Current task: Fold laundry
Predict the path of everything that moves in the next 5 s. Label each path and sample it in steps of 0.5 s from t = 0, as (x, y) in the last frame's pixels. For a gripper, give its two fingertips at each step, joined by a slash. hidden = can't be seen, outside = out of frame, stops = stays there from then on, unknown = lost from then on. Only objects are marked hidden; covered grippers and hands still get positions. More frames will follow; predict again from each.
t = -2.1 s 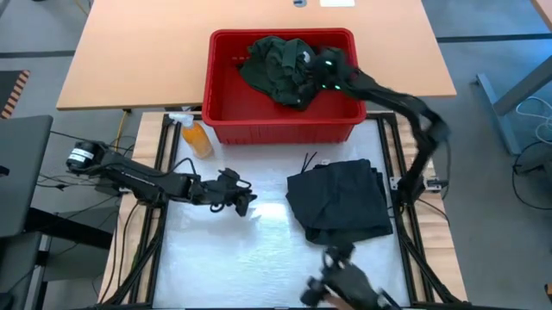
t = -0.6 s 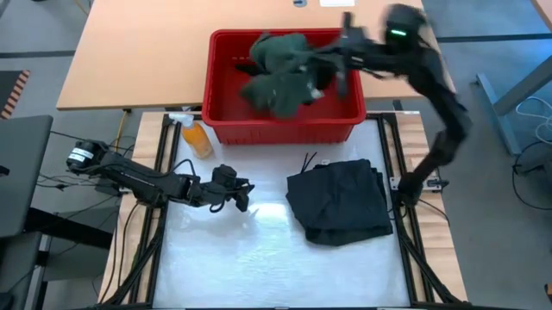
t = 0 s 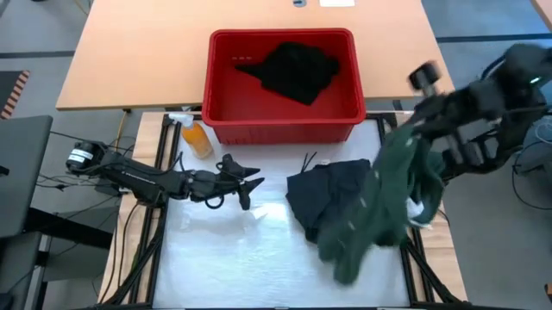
dark green shirt: (381, 200) (343, 218) (310, 226) (310, 226) (304, 226) (304, 226) (304, 226) (304, 226) (299, 224) (293, 223) (259, 224)
robot's left gripper: (261, 170)/(265, 178) (268, 166)/(270, 174) (247, 174)/(251, 182) (247, 174)/(251, 182) (261, 180)/(263, 189) (275, 189)/(274, 198) (298, 206)/(294, 214) (296, 211)/(293, 219) (293, 213)/(290, 219) (271, 208)/(271, 208) (215, 219)/(215, 219)
robot's right gripper: (380, 129)/(380, 129) (285, 158)/(285, 157) (275, 206)/(274, 204) (286, 196)/(285, 193) (320, 197)/(319, 194) (329, 205)/(328, 202) (338, 220)/(338, 217) (341, 220)/(340, 217) (339, 217)/(338, 214) (342, 220)/(341, 217) (342, 224)/(341, 220)

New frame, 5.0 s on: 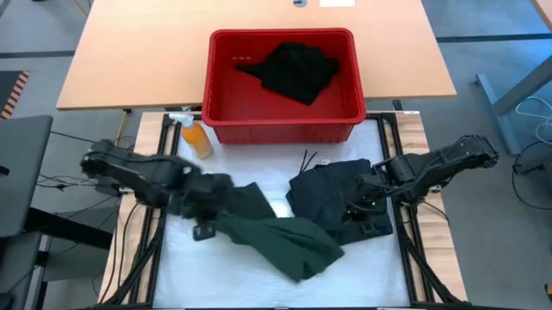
dark green shirt: (259, 224) (237, 233) (229, 237) (233, 240) (238, 242) (241, 242) (243, 239) stops
robot's left gripper: (215, 219)/(215, 219) (190, 240)/(190, 240) (173, 256)/(173, 256) (157, 266)/(157, 266) (170, 272)/(170, 272) (178, 294)/(178, 294) (189, 286)/(189, 286) (206, 266)/(206, 266) stops
robot's right gripper: (342, 224)/(341, 220) (293, 249)/(293, 246) (279, 246)/(279, 246) (311, 235)/(311, 235) (303, 244)/(303, 243) (287, 277)/(287, 274) (323, 256)/(324, 256) (299, 278)/(299, 274) (295, 295)/(296, 285) (285, 304)/(288, 293) (291, 297)/(293, 285)

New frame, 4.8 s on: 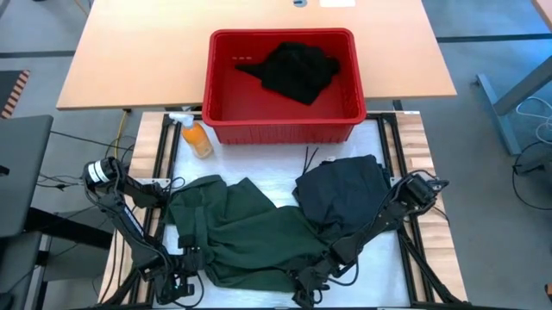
dark green shirt: (245, 237) (245, 237) (245, 237) (243, 229) (254, 224) (260, 227) (263, 229) (264, 233) (266, 241) (267, 245) (265, 245)
robot's left gripper: (204, 266)/(204, 266) (204, 267)/(204, 267) (205, 265)/(205, 265) (209, 250)/(209, 250) (233, 234)/(234, 239) (217, 201)/(221, 210) (223, 207)/(224, 215) (219, 230)/(219, 230) (199, 265)/(199, 265) (205, 281)/(204, 286) (206, 257)/(204, 265)
robot's right gripper: (293, 301)/(296, 290) (292, 292)/(295, 280) (284, 296)/(286, 286) (298, 281)/(298, 281) (345, 248)/(345, 248) (366, 256)/(366, 255) (362, 258)/(362, 257) stops

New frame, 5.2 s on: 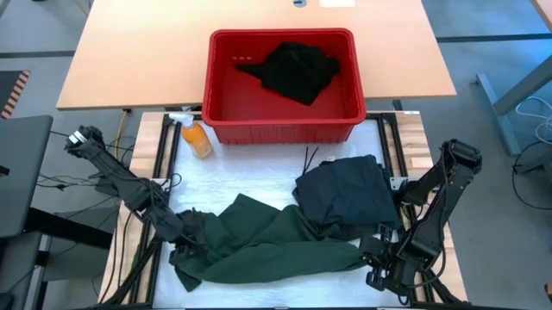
dark green shirt: (265, 245) (265, 245) (265, 245) (263, 240) (261, 231) (270, 195) (293, 150) (313, 170) (317, 177) stops
robot's left gripper: (198, 249)/(198, 256) (194, 256)/(194, 263) (194, 270)/(194, 276) (204, 277)/(204, 277) (170, 209)/(170, 209) (144, 150)/(144, 150) (111, 87)/(111, 87) (213, 213)/(213, 213) (242, 192)/(245, 200) (254, 164)/(260, 175) (265, 164)/(270, 175)
robot's right gripper: (361, 259)/(361, 259) (359, 258)/(359, 258) (358, 258)/(359, 258) (352, 254)/(352, 253) (362, 226)/(362, 226) (388, 168)/(388, 168) (412, 102)/(412, 102) (361, 206)/(361, 205) (362, 213)/(362, 213) (363, 214)/(363, 214) (364, 218)/(364, 218)

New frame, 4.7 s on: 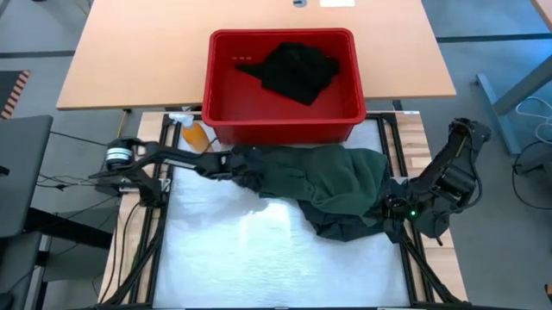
dark green shirt: (317, 177) (316, 179) (313, 189) (306, 203) stops
robot's left gripper: (260, 158)/(266, 169) (264, 170)/(267, 176) (251, 192)/(251, 192) (236, 218)/(236, 218) (236, 215)/(237, 216) (237, 215)/(237, 215) (237, 216)/(237, 217) (237, 219)/(237, 219) (238, 219)/(238, 219) (238, 223)/(238, 228) (239, 221)/(239, 232)
robot's right gripper: (363, 214)/(363, 214) (365, 221)/(365, 220) (365, 226)/(365, 226) (378, 257)/(378, 255) (377, 263)/(376, 251) (355, 261)/(355, 244) (350, 271)/(351, 256) (351, 268)/(352, 253) (349, 253)/(352, 242) (351, 257)/(351, 255) (349, 258)/(349, 256)

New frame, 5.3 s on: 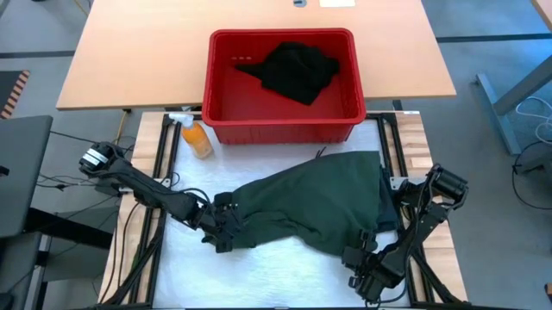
dark green shirt: (305, 206) (305, 206) (307, 209) (302, 200) (252, 146) (268, 179) (271, 226) (268, 238) (266, 231) stops
robot's left gripper: (240, 220)/(240, 231) (240, 224)/(241, 228) (237, 245)/(237, 245) (206, 193)/(206, 193) (157, 101)/(157, 101) (179, 166)/(179, 166) (191, 278)/(191, 278) (191, 263)/(191, 263) (199, 265)/(199, 265) (193, 252)/(194, 254) (189, 254)/(191, 263)
robot's right gripper: (349, 257)/(349, 257) (348, 256)/(348, 256) (354, 266)/(354, 266) (357, 234)/(357, 234) (360, 132)/(360, 132) (351, 182)/(351, 182) (357, 278)/(357, 278) (334, 249)/(334, 248) (336, 206)/(336, 205) (334, 199)/(334, 196) (345, 201)/(348, 194)

